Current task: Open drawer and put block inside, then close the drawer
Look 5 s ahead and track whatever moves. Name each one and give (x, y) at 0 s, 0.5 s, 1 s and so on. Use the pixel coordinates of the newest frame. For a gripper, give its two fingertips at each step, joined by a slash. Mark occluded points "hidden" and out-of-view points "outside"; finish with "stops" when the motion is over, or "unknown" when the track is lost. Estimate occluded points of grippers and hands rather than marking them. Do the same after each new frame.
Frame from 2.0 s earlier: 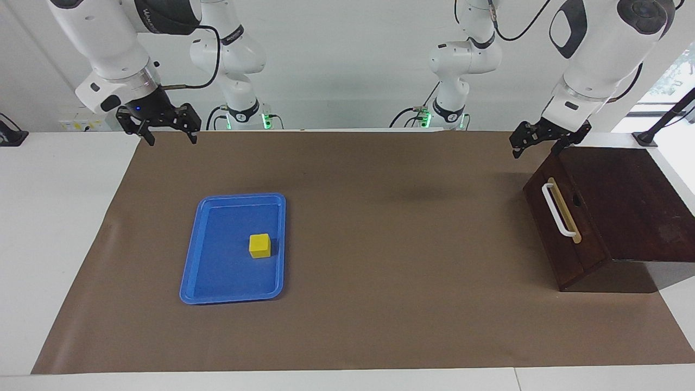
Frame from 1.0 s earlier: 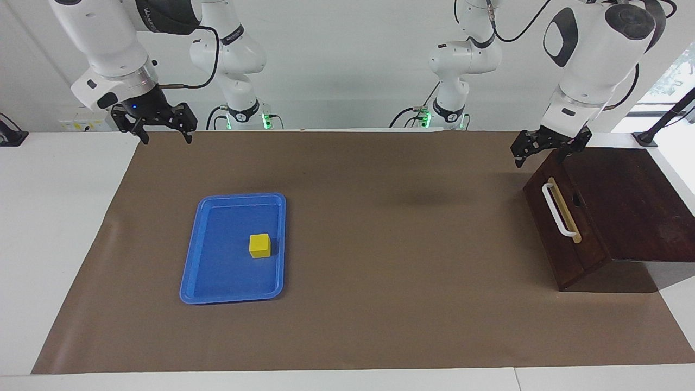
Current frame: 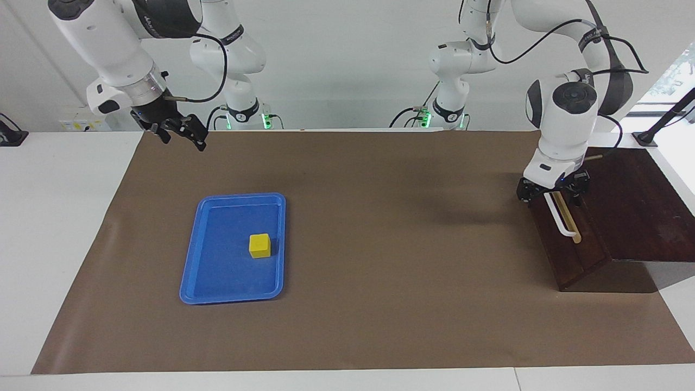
yellow block: (260, 245) (260, 245) (260, 245) (260, 245) (260, 245) (260, 245) (260, 245) (260, 248) (259, 251) (259, 245) (325, 219)
wooden drawer with white handle: (598, 213) (598, 213) (591, 213) (568, 213) (553, 212) stops
robot's left gripper: (533, 213)/(569, 209) (526, 221)/(561, 219) (515, 227)/(549, 225) (478, 227)/(511, 224) (473, 225)/(506, 222) (482, 206)/(517, 198) (462, 170)/(488, 154) (440, 175)/(446, 149) (442, 196)/(440, 169) stops
robot's right gripper: (181, 145)/(209, 155) (222, 180)/(231, 203) (242, 205)/(246, 231) (247, 221)/(250, 247) (250, 231)/(252, 258) (253, 235)/(255, 261) (256, 236)/(259, 261) (259, 242)/(260, 257) (258, 244)/(259, 259) (262, 233)/(265, 248) (322, 211)/(327, 227)

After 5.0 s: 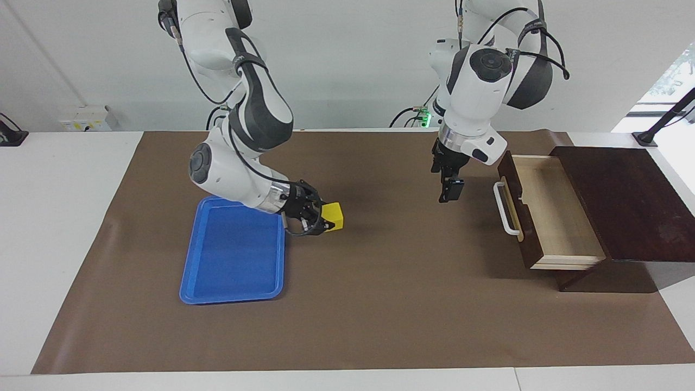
yellow block: (331, 216) (369, 204) (378, 202) (380, 201) (380, 201) (379, 201) (379, 200) (407, 195) (481, 181) (557, 176) (548, 186)
robot's left gripper: (444, 201)/(436, 173) (416, 215)/(406, 188) (399, 215)/(389, 190) (393, 215)/(382, 189) (391, 215)/(381, 193) (389, 213)/(382, 198) (388, 213)/(381, 198) (418, 208)/(412, 192) (517, 185)/(511, 167) (567, 190)/(560, 174) (551, 202)/(545, 186)
robot's right gripper: (327, 209)/(331, 226) (364, 197)/(369, 213) (377, 193)/(381, 210) (377, 194)/(381, 210) (376, 194)/(380, 210) (376, 194)/(380, 210) (372, 189)/(376, 217) (369, 190)/(373, 219) (332, 198)/(335, 229) (286, 188)/(299, 214) (227, 186)/(253, 201)

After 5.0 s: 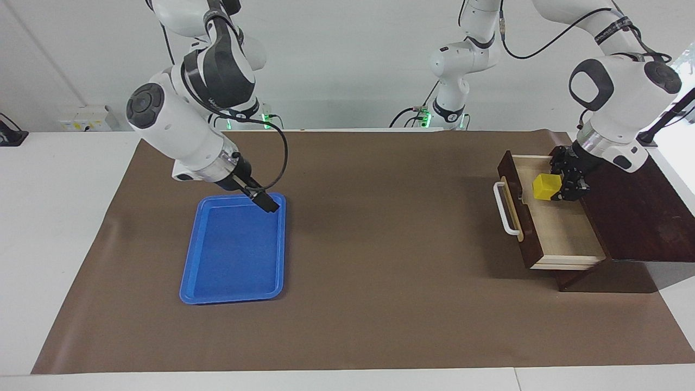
wooden drawer with white handle: (549, 212) (549, 212) (549, 212) (549, 212) (551, 212) (577, 212) (595, 213) stops
robot's left gripper: (551, 202)/(545, 186) (547, 204)/(541, 186) (552, 202)/(543, 175) (504, 211)/(503, 184) (513, 216)/(510, 189) (546, 216)/(538, 189) (573, 214)/(561, 188) (564, 210)/(558, 183) (537, 172)/(555, 151) (508, 162)/(537, 152) (503, 168)/(533, 159)
robot's right gripper: (222, 186)/(249, 199) (174, 172)/(210, 174) (153, 142)/(193, 139) (146, 142)/(186, 140) stops

